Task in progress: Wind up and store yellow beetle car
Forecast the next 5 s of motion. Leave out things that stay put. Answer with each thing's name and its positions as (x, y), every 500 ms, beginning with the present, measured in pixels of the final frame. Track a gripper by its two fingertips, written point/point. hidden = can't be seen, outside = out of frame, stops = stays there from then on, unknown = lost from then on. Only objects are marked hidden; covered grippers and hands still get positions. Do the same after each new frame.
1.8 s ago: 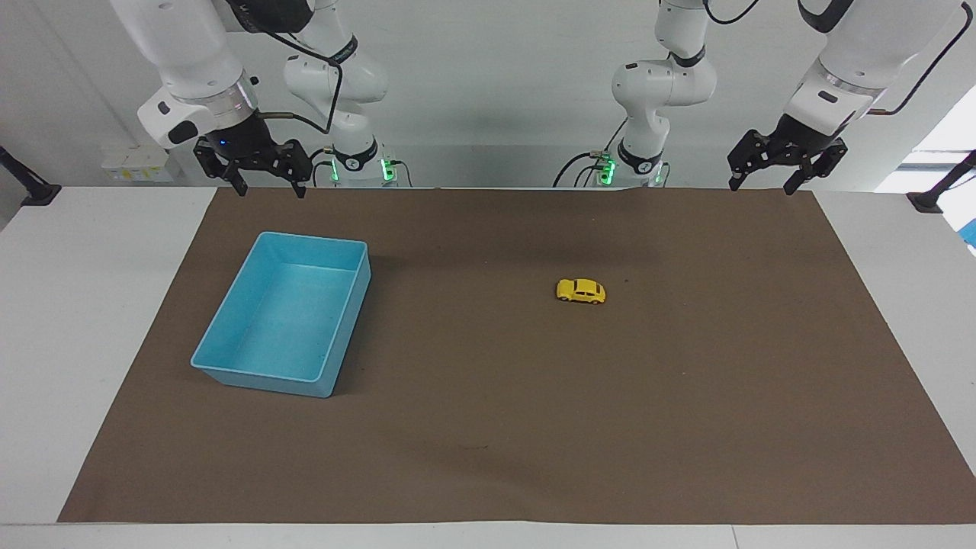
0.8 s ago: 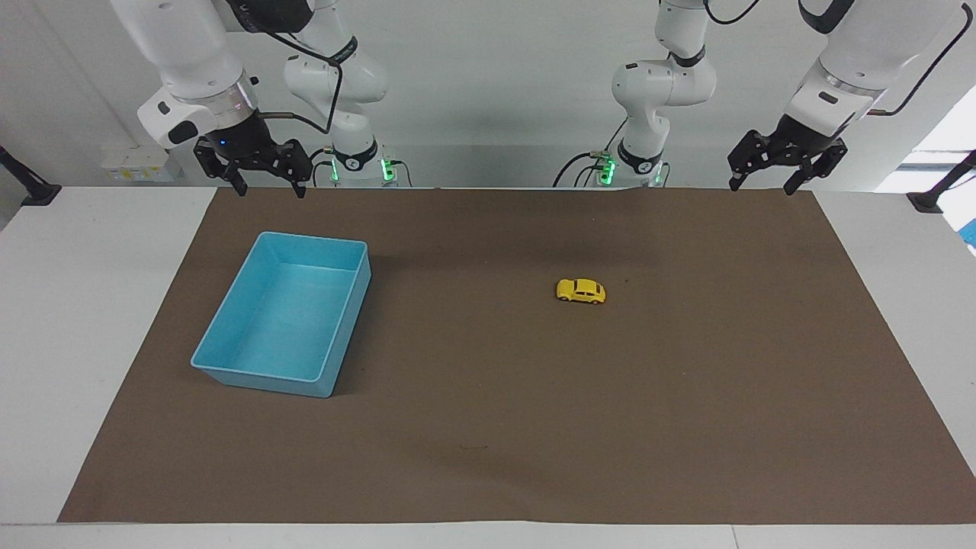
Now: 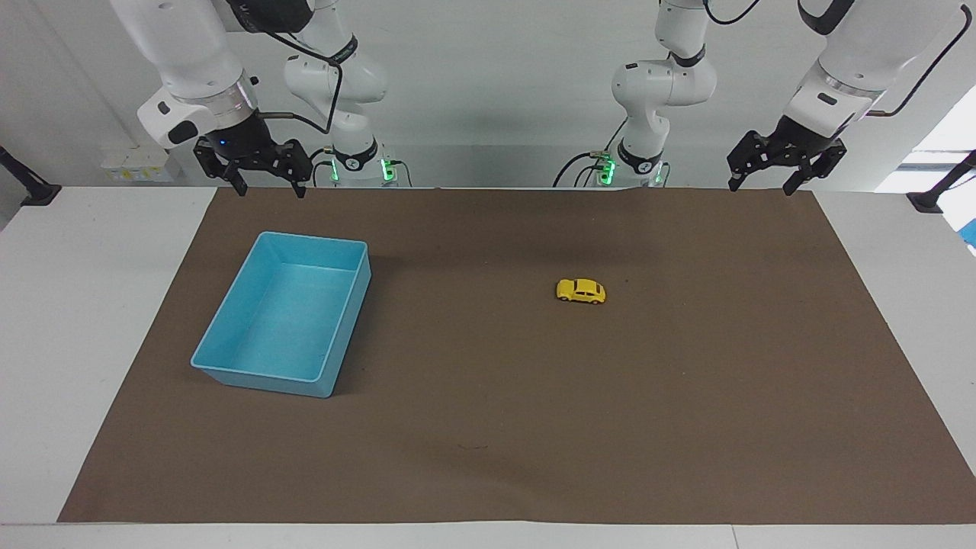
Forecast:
robot's left gripper: (736, 187)/(786, 190) (732, 189)/(783, 192) (729, 195)/(776, 192) (731, 210)/(759, 185) (718, 228)/(721, 191) (690, 243)/(680, 206) (640, 261)/(629, 228) (589, 290)/(579, 259) (590, 301)/(579, 270) (591, 309)/(579, 278) (587, 307)/(582, 292)

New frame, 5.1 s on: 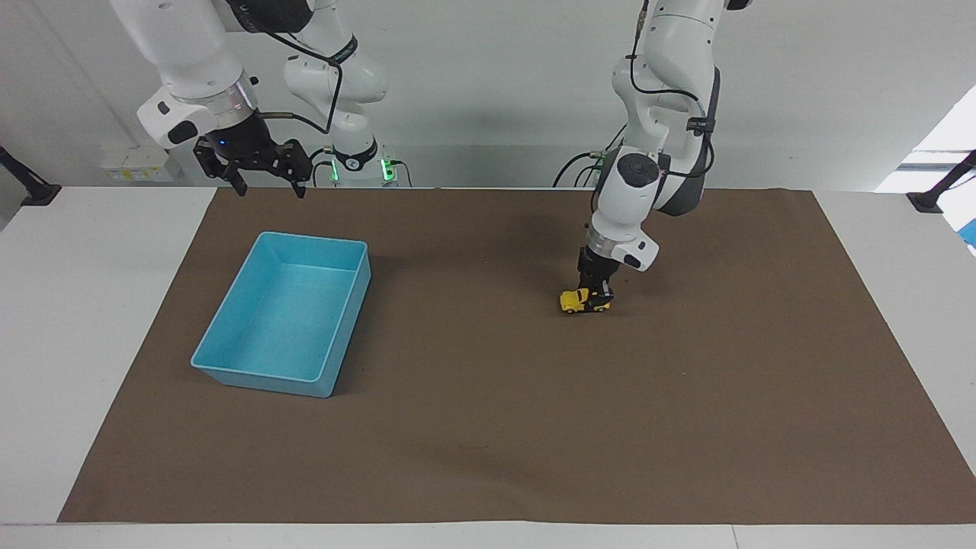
yellow beetle toy car: (584, 302) (581, 315) (569, 313) (581, 315) (599, 315) (617, 313) (622, 311) (564, 322) (437, 347) (378, 363) (375, 364)
robot's left gripper: (589, 310)/(583, 295) (586, 324)/(579, 308) (573, 321)/(568, 305) (586, 325)/(579, 310) (604, 325)/(596, 309) (624, 322)/(615, 307) (629, 322)/(620, 306) (646, 333)/(627, 300) (650, 333)/(630, 300) (652, 339)/(635, 306) (647, 349)/(640, 316)

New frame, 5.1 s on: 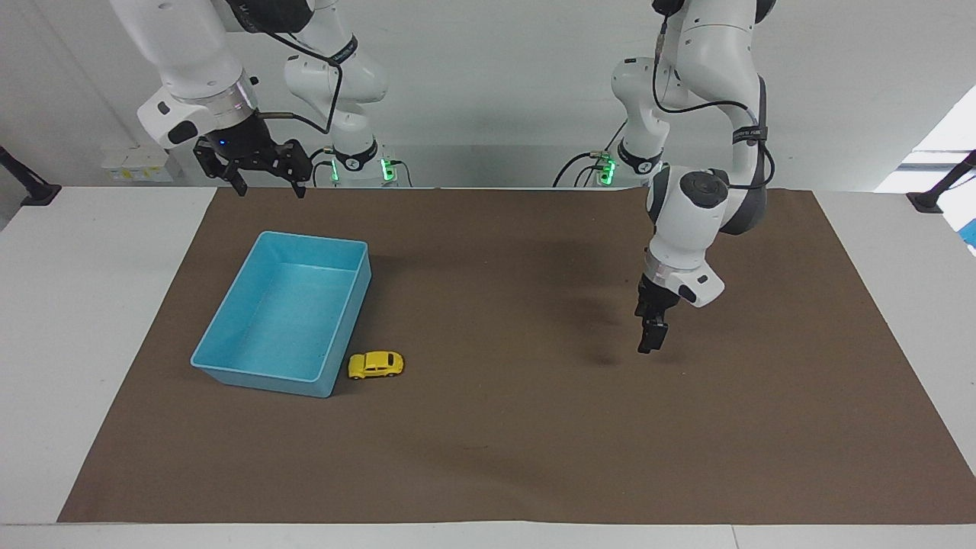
robot's left gripper: (645, 351)/(641, 318) (631, 358)/(639, 327) (650, 362)/(662, 333) (687, 330)/(708, 304) (702, 300)/(736, 282) (708, 279)/(751, 270) (733, 244)/(780, 239) (750, 215)/(800, 211) (748, 191)/(800, 189) (747, 177)/(801, 177) (752, 179)/(805, 179)
robot's right gripper: (245, 191)/(299, 194) (236, 197)/(290, 200) (237, 198)/(288, 208) (265, 204)/(301, 228) (310, 235)/(331, 269) (348, 274)/(359, 313) (366, 308)/(368, 348) (368, 335)/(367, 375) (372, 348)/(373, 387) (379, 358)/(380, 383) (388, 356)/(389, 376)

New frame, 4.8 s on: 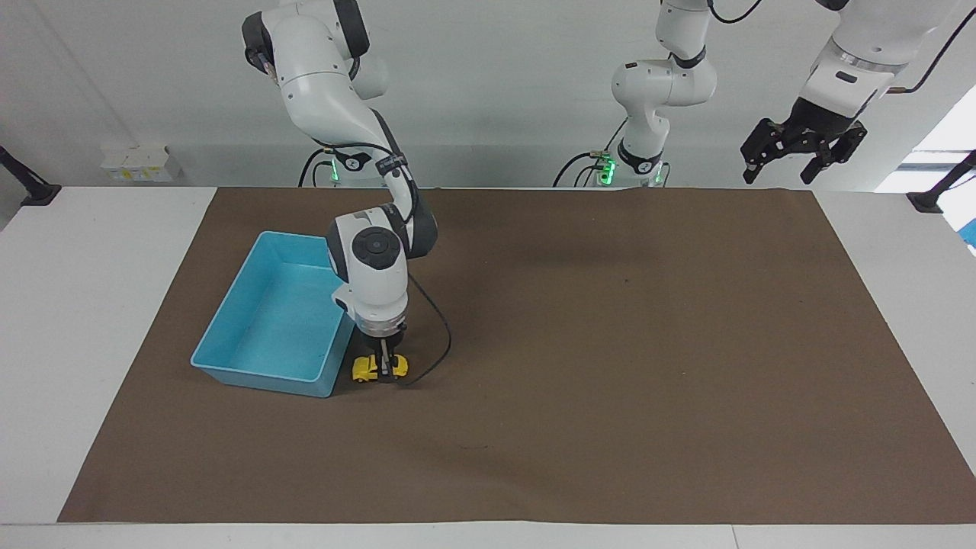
yellow beetle toy car: (380, 368) (383, 353) (387, 312) (364, 301) (336, 294) (298, 299) (292, 302) (300, 305) stops
robot's right gripper: (384, 359)/(385, 379) (387, 345)/(389, 365) (389, 302)/(399, 321) (375, 281)/(391, 296) (338, 281)/(358, 293) (287, 289)/(309, 295) (290, 295)/(312, 296) (294, 300)/(315, 301) (287, 300)/(320, 301) (257, 290)/(302, 293) (231, 271)/(279, 275)

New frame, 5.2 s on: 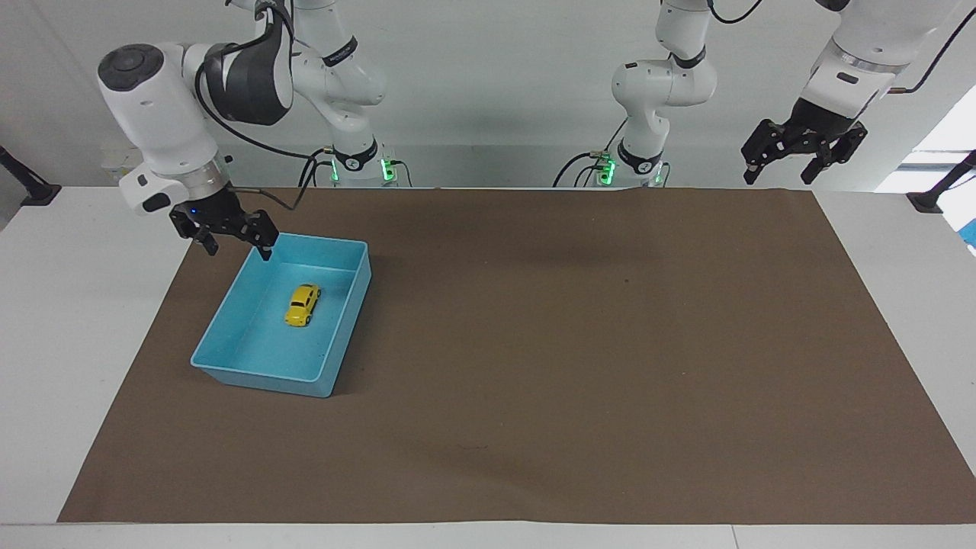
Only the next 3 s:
robot's right gripper: (217, 253)/(267, 258) (222, 214)/(275, 220) (247, 211)/(302, 215) (221, 182)/(278, 187) stops

